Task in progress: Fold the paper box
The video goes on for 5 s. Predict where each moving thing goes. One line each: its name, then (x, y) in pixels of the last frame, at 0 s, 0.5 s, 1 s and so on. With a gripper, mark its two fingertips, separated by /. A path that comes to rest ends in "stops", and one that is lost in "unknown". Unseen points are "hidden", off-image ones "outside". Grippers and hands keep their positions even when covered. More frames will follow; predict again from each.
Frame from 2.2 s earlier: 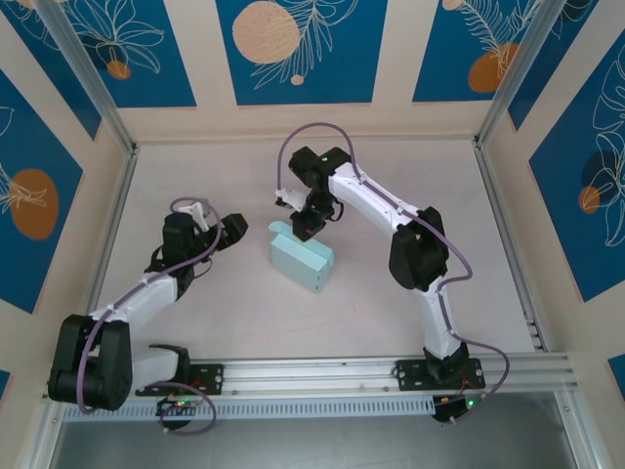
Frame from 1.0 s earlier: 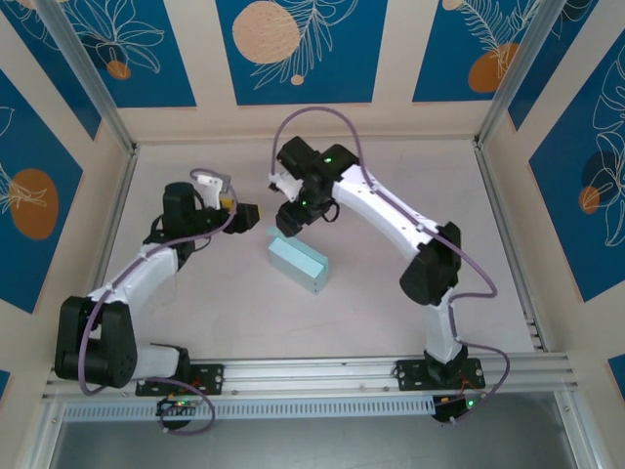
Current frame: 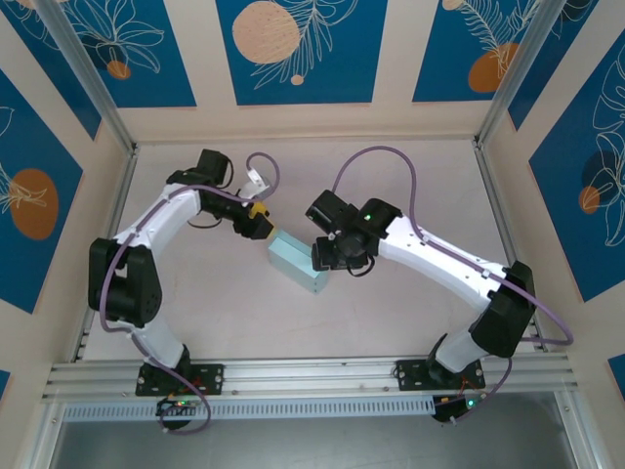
light blue paper box: (298, 261) (299, 261) (297, 261) (299, 258) (304, 252) (306, 241) (306, 231) stops
robot's left gripper: (269, 217)/(277, 231) (272, 223)/(280, 237) (274, 226)/(279, 235) (276, 233)/(276, 233) (276, 233)/(276, 233) (275, 233)/(275, 233) (276, 228)/(276, 228) stops
robot's right gripper: (322, 263)/(341, 261) (320, 261)/(337, 260) (317, 259)/(327, 258) (327, 255)/(332, 255) (324, 249)/(337, 247) (335, 236)/(345, 235) (332, 212)/(345, 208) (338, 203)/(349, 197) (332, 200)/(342, 194) (332, 202)/(340, 197) (334, 205)/(340, 202)

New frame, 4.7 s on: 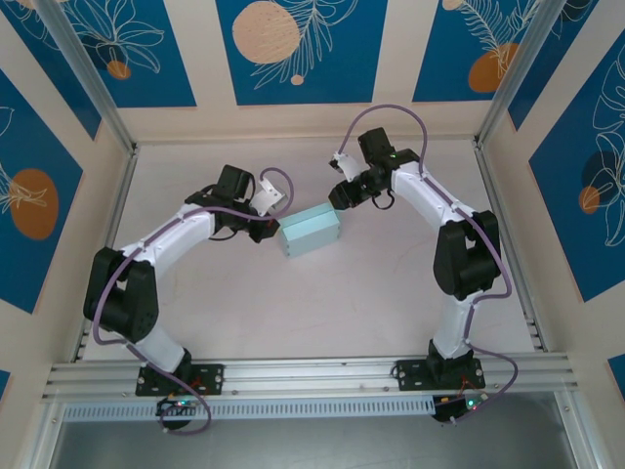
light blue paper box: (311, 230) (310, 228) (306, 228) (301, 235) (301, 232) (301, 234) stops
robot's left gripper: (279, 228)/(279, 228) (279, 227)/(279, 227) (275, 221)/(275, 221) (270, 222)/(270, 222) (271, 223)/(271, 223) (271, 225)/(271, 225) (271, 224)/(271, 224) stops
robot's right gripper: (332, 202)/(340, 198) (336, 204)/(338, 203) (331, 203)/(332, 202) (327, 211)/(328, 211) (328, 212)/(329, 212) (329, 216)/(329, 216) (328, 220)/(329, 220) stops

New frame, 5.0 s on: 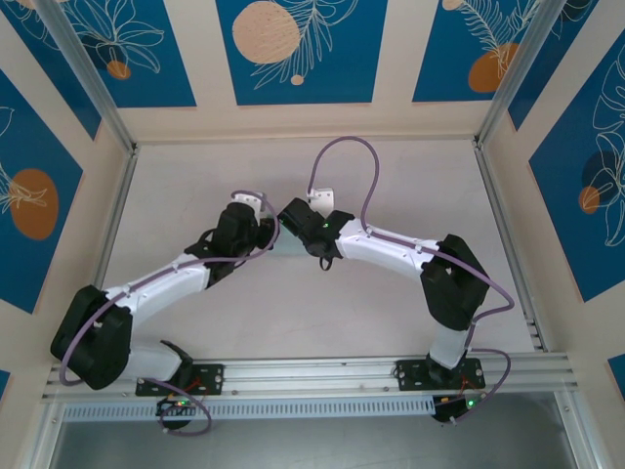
robot's left gripper: (267, 222)/(276, 222) (259, 220)/(271, 219) (257, 221)/(267, 219) (257, 216)/(266, 213) (258, 217)/(264, 214) (256, 217)/(263, 214) (255, 217)/(262, 214) (253, 220)/(261, 217) (251, 226)/(259, 223) stops
robot's right gripper: (325, 223)/(326, 223) (320, 223)/(321, 223) (318, 224)/(319, 224) (318, 225)/(319, 224) (318, 225)/(318, 225) (317, 225)/(318, 225) (317, 226)/(317, 226) (315, 228)/(316, 228) (311, 235)/(315, 234) (296, 246)/(317, 240) (295, 234)/(317, 233)

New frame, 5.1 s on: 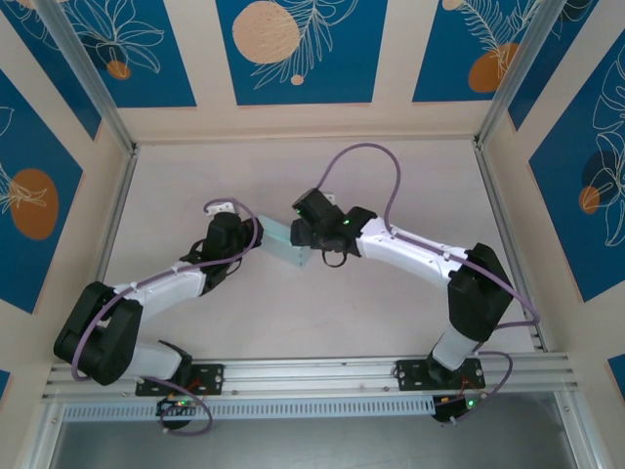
light blue paper box: (285, 240) (285, 240) (285, 240) (284, 240) (283, 239) (284, 239) (285, 240) (285, 240) (284, 240) (285, 231) (291, 221)
robot's left gripper: (248, 227)/(256, 224) (249, 227)/(257, 224) (250, 229)/(257, 226) (248, 229)/(256, 226) (249, 231)/(255, 228) (251, 231)/(256, 229) (252, 231)/(257, 229) (252, 230)/(258, 228) (248, 236)/(255, 234) (213, 242)/(222, 238) (205, 245)/(213, 241)
robot's right gripper: (299, 233)/(321, 234) (297, 234)/(318, 240) (299, 241)/(314, 247) (303, 242)/(306, 244) (301, 242)/(305, 243) (302, 233)/(314, 233) (280, 225)/(301, 210) (276, 249)/(293, 229) (282, 248)/(290, 235) (291, 234)/(297, 221) (294, 217)/(299, 205)

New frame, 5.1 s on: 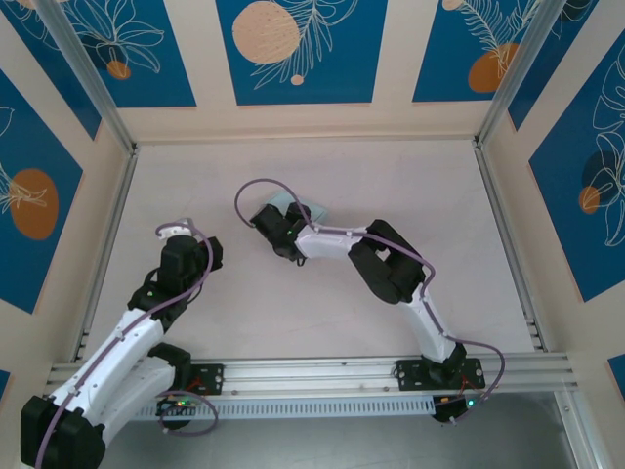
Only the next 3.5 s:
robot's left gripper: (204, 245)/(213, 241) (203, 245)/(212, 241) (195, 240)/(217, 232) (179, 230)/(214, 224) (190, 229)/(224, 232) (197, 229)/(229, 235) (191, 224)/(223, 228) (191, 224)/(223, 228)
robot's right gripper: (294, 226)/(300, 209) (300, 245)/(312, 219) (320, 228)/(352, 207) (411, 221)/(447, 227) (417, 228)/(451, 237) (417, 219)/(450, 226) (403, 221)/(435, 223) (399, 217)/(431, 218)

